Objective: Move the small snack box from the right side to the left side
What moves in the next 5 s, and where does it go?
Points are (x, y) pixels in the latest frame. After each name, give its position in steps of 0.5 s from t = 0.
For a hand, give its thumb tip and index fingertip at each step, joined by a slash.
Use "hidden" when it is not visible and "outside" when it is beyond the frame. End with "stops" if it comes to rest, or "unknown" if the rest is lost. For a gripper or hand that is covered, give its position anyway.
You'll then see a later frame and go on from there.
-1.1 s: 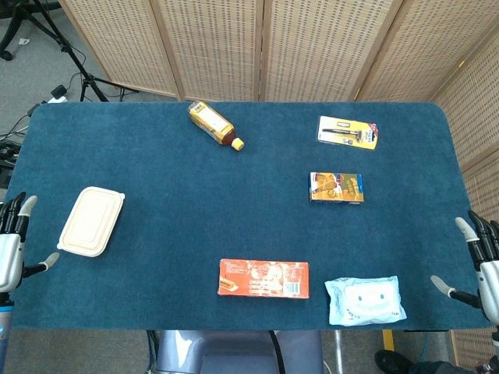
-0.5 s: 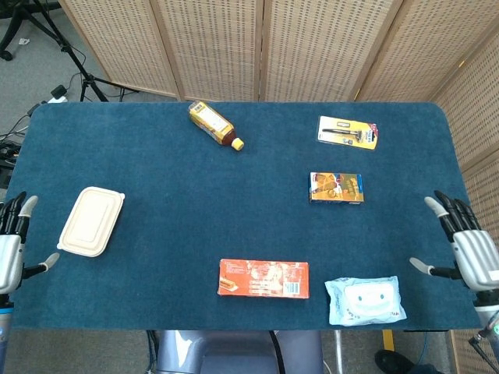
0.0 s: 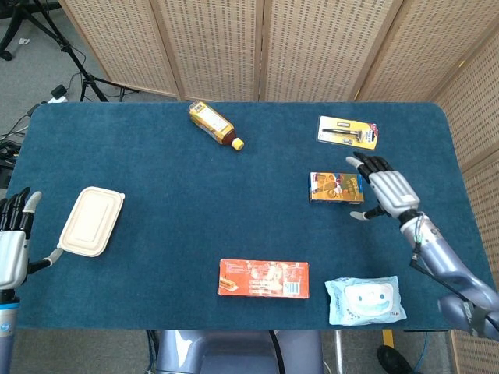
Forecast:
small orange and blue snack box: (336, 188) (336, 188) (334, 189) (297, 197) (237, 209) (241, 201) (244, 199) stops
left robot hand: (62, 249)/(40, 192) (60, 247)/(40, 190) (61, 246)/(40, 189) (65, 248)/(46, 191) (72, 253)/(56, 195) (70, 252)/(55, 194) (98, 242)/(88, 183) (162, 230)/(167, 172) (219, 225)/(229, 172) (241, 222)/(245, 171) (243, 215)/(239, 177)
right robot hand: (351, 213)/(347, 158) (338, 207)/(331, 160) (334, 206)/(328, 168) (299, 212)/(290, 177) (245, 224)/(228, 189) (242, 218)/(223, 169) (326, 224)/(322, 167) (413, 257)/(432, 201) (432, 269)/(463, 211) stops

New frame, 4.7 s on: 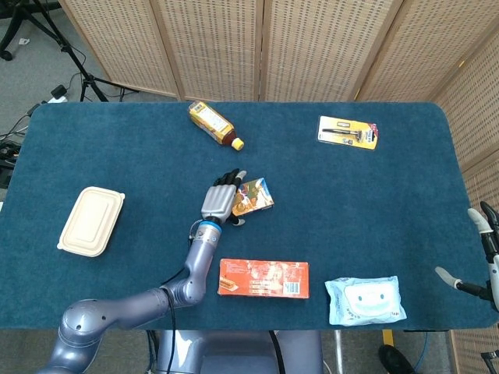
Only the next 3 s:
small orange and blue snack box: (244, 199) (242, 192) (193, 177) (119, 164) (115, 152) (130, 161) (134, 164)
left robot hand: (244, 221)/(246, 171) (242, 211)/(235, 180) (195, 199)/(189, 181) (124, 184)/(114, 167) (122, 166)/(111, 151) (133, 160)/(107, 122) (116, 163)/(85, 111)
right robot hand: (437, 268)/(469, 210) (434, 270)/(465, 210) (427, 275)/(455, 215) (419, 280)/(443, 221) (421, 273)/(444, 215) stops

